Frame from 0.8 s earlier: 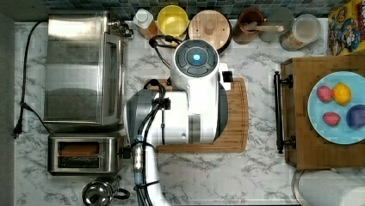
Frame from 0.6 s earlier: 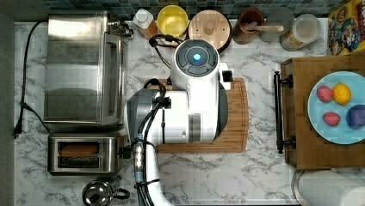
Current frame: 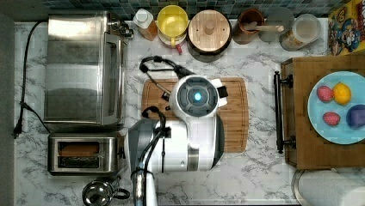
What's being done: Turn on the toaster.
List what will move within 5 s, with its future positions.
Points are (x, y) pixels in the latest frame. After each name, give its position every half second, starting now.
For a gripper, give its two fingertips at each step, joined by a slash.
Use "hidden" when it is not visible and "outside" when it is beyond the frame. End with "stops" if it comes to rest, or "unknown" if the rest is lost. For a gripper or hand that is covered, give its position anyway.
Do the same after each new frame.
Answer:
gripper: (186, 107)/(181, 104) (168, 121)/(163, 120) (147, 137)/(142, 136) (137, 150)/(132, 150) (137, 158)/(133, 158) (133, 158)/(128, 158) (132, 152)/(126, 152) (133, 149)/(128, 149) (135, 148)/(131, 148) stops

